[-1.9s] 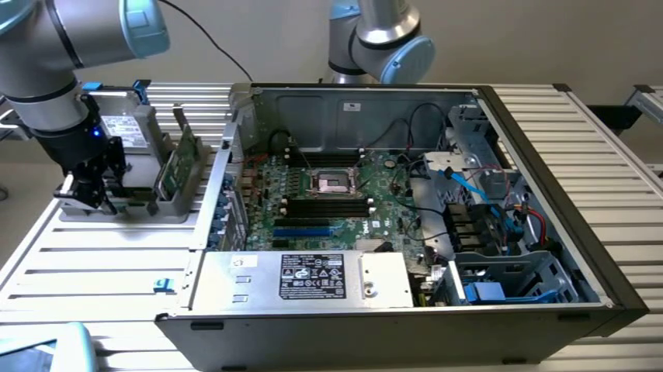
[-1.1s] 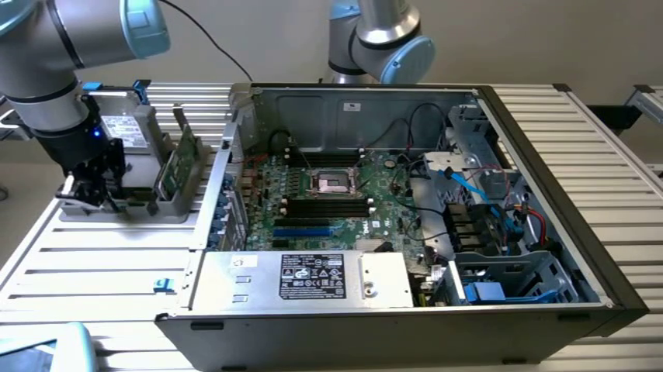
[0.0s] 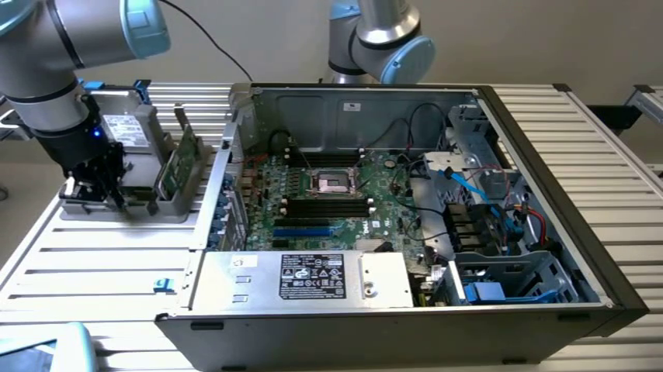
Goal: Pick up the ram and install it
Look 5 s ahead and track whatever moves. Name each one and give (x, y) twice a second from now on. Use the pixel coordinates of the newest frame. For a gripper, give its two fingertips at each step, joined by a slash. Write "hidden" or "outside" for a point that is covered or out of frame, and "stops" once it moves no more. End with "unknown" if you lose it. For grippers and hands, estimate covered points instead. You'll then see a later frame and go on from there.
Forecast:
green RAM stick: (108, 205) (104, 199) (99, 194) (95, 188) (91, 183) (86, 176) (81, 169) (76, 162) (71, 155) (70, 150) (72, 145)
gripper: (117, 205)/(115, 206) (114, 201)/(112, 202) (108, 193)/(107, 194) (104, 187)/(103, 189) (100, 180)/(99, 182) (95, 174)/(94, 175) (91, 167)/(89, 169) (85, 159)/(84, 161) (82, 152)/(81, 153) (83, 147)/(82, 148) (86, 142)/(85, 144)

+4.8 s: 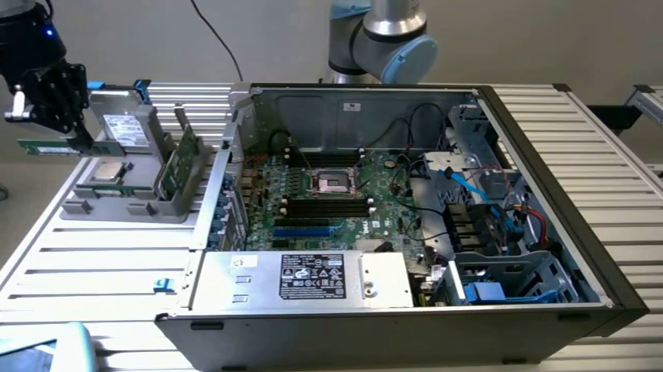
green RAM stick: (70, 148) (75, 141) (82, 135) (94, 130) (105, 124) (117, 118) (128, 113) (147, 113) (166, 112) (185, 112) (201, 112)
gripper: (85, 144)/(84, 146) (88, 138)/(87, 140) (95, 131)/(94, 133) (102, 123)/(101, 125) (113, 116)/(111, 118) (128, 112)/(127, 114) (145, 109)/(144, 111) (164, 109)/(163, 110) (182, 108)/(181, 110) (200, 108)/(199, 110) (218, 108)/(217, 110)

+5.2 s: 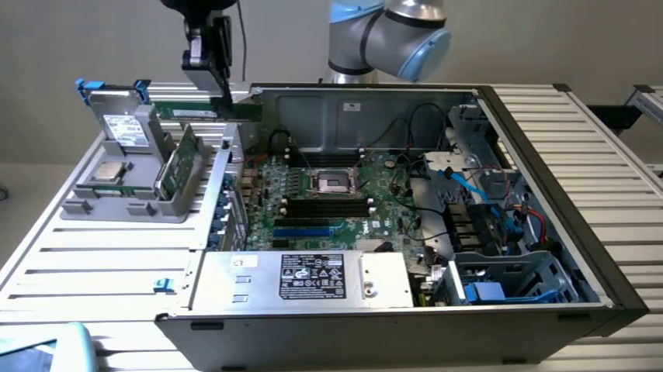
green RAM stick: (208, 112) (227, 111) (245, 111) (263, 110) (280, 110) (295, 108) (309, 106) (322, 105) (327, 103) (333, 102) (334, 101)
gripper: (225, 108)/(224, 109) (243, 107)/(243, 109) (261, 107)/(261, 109) (279, 107)/(279, 109) (296, 107)/(296, 108) (309, 105)/(309, 106) (321, 102)/(321, 104) (334, 101)/(334, 102) (345, 99)/(345, 100) stops

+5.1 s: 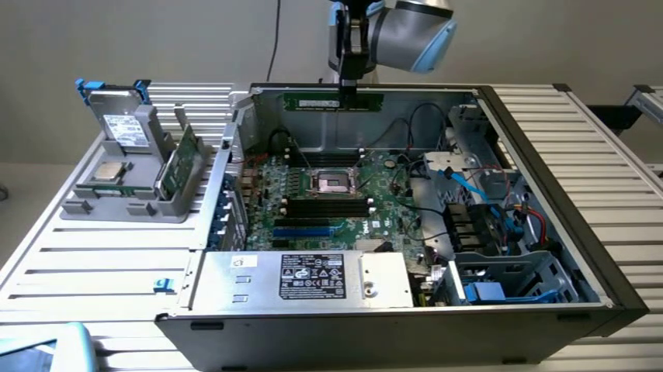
green RAM stick: (334, 101) (333, 103) (333, 106) (333, 110) (333, 114) (332, 117) (331, 121) (331, 125) (331, 129) (331, 134) (331, 140)
gripper: (347, 97)/(347, 99) (347, 97)/(347, 99) (346, 102)/(347, 103) (345, 107)/(345, 108) (345, 110)/(345, 111) (346, 113)/(346, 114) (345, 116)/(345, 118) (345, 120)/(345, 122) (345, 125)/(345, 126) (345, 130)/(345, 131) (344, 135)/(344, 137)

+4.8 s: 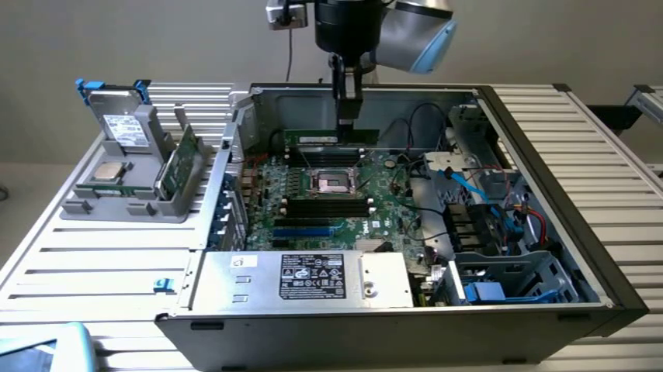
green RAM stick: (331, 137) (331, 143) (331, 149) (331, 156) (330, 161) (330, 165) (330, 170) (330, 174) (330, 177) stops
gripper: (344, 133)/(345, 134) (344, 138)/(344, 140) (344, 145)/(344, 147) (344, 152)/(344, 154) (343, 157)/(344, 159) (343, 162)/(343, 163) (343, 166)/(343, 168) (342, 170)/(343, 172) (342, 175)/(342, 176) stops

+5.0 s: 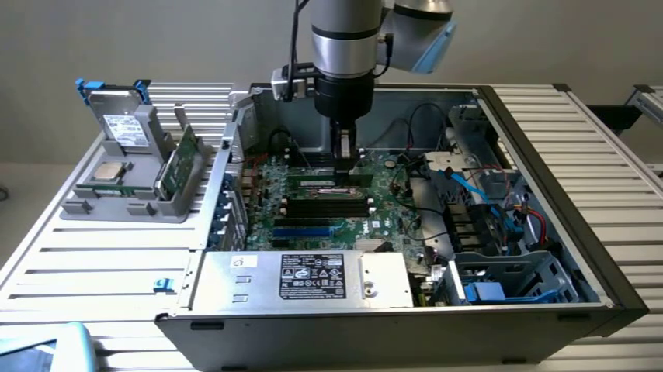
green RAM stick: (329, 182) (329, 186) (329, 189) (329, 193) (329, 197) (328, 199) stops
gripper: (341, 178)/(342, 179) (341, 181)/(341, 183) (341, 186)/(341, 187) (341, 189)/(341, 191) (340, 193)/(341, 195) (340, 195)/(340, 197) stops

